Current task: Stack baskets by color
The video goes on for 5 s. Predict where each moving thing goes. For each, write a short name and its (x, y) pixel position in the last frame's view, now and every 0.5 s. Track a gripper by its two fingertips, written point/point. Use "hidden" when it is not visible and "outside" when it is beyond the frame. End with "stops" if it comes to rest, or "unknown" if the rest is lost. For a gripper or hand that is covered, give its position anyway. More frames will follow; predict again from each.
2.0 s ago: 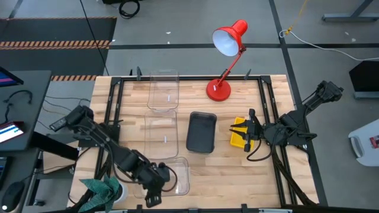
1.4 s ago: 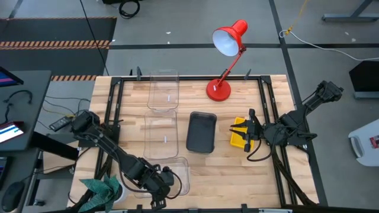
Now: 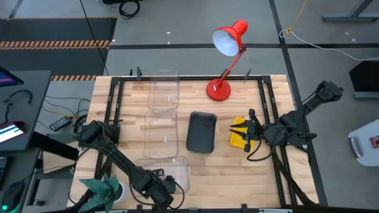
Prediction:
clear plastic basket: (162, 176) (163, 182) (167, 178) (169, 159) (158, 138) (151, 131) (155, 143) (157, 147) stops
clear plastic basket: (161, 134) (160, 135) (160, 135) (160, 135) (160, 135) (160, 136) (159, 142) (158, 146) stops
robot's left gripper: (165, 193)/(165, 196) (163, 201)/(163, 201) (163, 193)/(163, 193) (164, 172)/(164, 172) (150, 148)/(150, 148) (138, 139)/(138, 139) (142, 151)/(142, 151) (146, 153)/(143, 154) (163, 140)/(159, 147) (175, 106)/(175, 112) (171, 107)/(173, 115)

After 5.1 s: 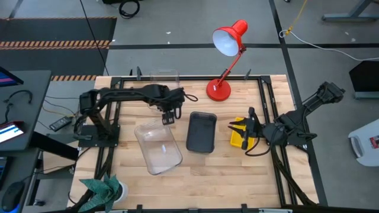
clear plastic basket: (163, 91) (163, 91) (160, 93) (160, 88) (158, 91) (152, 112) (151, 133) (154, 142) (155, 144) (156, 141) (156, 140)
robot's left gripper: (170, 106)/(171, 115) (169, 109)/(170, 115) (169, 111)/(169, 111) (173, 107)/(173, 107) (177, 105)/(177, 105) (172, 130)/(172, 130) (166, 161)/(166, 161) (167, 166)/(167, 167) (168, 166)/(169, 168) (173, 151)/(176, 157) (174, 153)/(177, 159)
robot's right gripper: (228, 126)/(229, 123) (227, 133)/(227, 130) (227, 124)/(227, 121) (226, 115)/(227, 112) (225, 124)/(226, 120) (225, 130)/(226, 126) (225, 129)/(226, 126) (225, 131)/(225, 128) (225, 132)/(225, 129) (227, 134)/(227, 131) (229, 134)/(229, 130)

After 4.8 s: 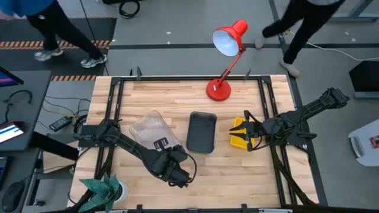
robot's left gripper: (172, 154)/(174, 158) (172, 141)/(176, 148) (179, 143)/(180, 146) (177, 137)/(177, 137) (170, 127)/(170, 127) (161, 115)/(161, 115) (152, 115)/(152, 115) (148, 122)/(148, 122) stops
robot's right gripper: (229, 133)/(229, 130) (229, 134)/(229, 131) (230, 139)/(230, 136) (239, 142)/(237, 139) (243, 135)/(242, 132) (239, 128)/(239, 125) (234, 127)/(234, 124) (234, 117)/(234, 114) stops

